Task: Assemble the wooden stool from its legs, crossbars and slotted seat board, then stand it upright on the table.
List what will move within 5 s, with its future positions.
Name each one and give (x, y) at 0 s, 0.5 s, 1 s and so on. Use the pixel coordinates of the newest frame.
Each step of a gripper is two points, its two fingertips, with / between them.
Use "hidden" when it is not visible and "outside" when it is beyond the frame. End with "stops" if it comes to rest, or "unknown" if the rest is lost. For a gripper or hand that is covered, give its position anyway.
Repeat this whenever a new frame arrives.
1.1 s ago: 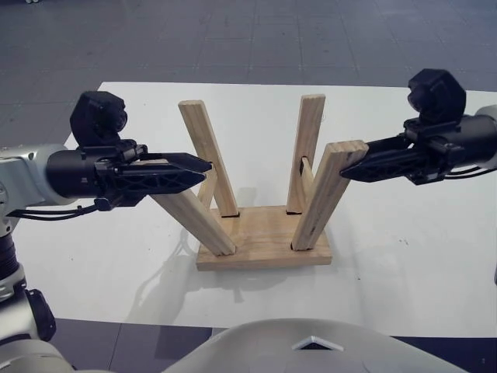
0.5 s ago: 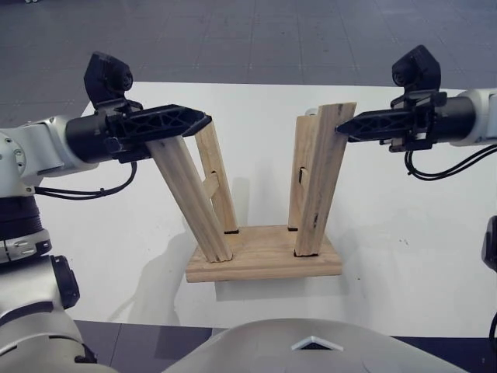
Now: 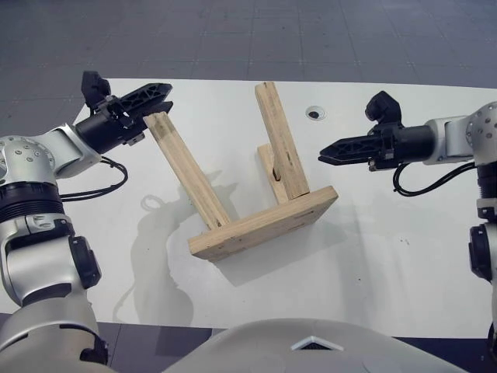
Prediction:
wooden stool: (244, 183) (244, 183) (244, 183) (244, 183) (248, 180) (258, 173) (269, 169) (278, 166) (285, 172) (291, 182) (291, 177)
left gripper: (172, 86)/(173, 103) (133, 114)/(132, 124) (162, 215)/(156, 200) (210, 267)/(199, 237) (224, 255)/(215, 232) (227, 242)/(221, 227) (232, 229)/(226, 216) (238, 219)/(231, 207) (237, 213)/(231, 205) (232, 199)/(227, 198) (222, 151)/(220, 166)
right gripper: (319, 152)/(318, 159) (338, 168)/(338, 163) (358, 204)/(357, 183) (349, 224)/(347, 195) (325, 225)/(325, 196) (314, 221)/(315, 200) (321, 207)/(324, 193) (333, 193)/(336, 181) (344, 189)/(345, 180) (354, 174)/(355, 176) (339, 116)/(354, 147)

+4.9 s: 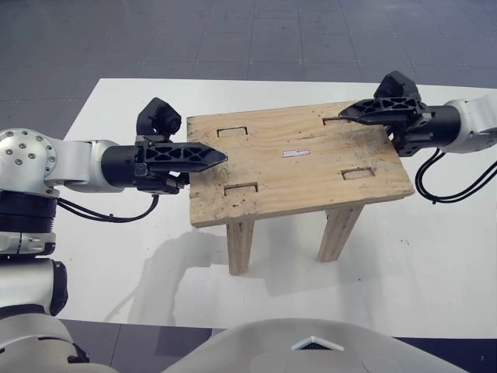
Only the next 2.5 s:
wooden stool: (292, 178) (285, 171) (274, 162) (263, 153) (259, 146) (265, 142)
left gripper: (228, 158)/(224, 168) (200, 123)/(207, 159) (206, 122)/(210, 149) (213, 122)/(213, 139) (213, 117)/(211, 133) (203, 107)/(202, 133)
right gripper: (339, 115)/(354, 145) (342, 122)/(353, 156) (354, 122)/(353, 157) (366, 122)/(352, 157) (371, 124)/(351, 159) (367, 129)/(348, 162)

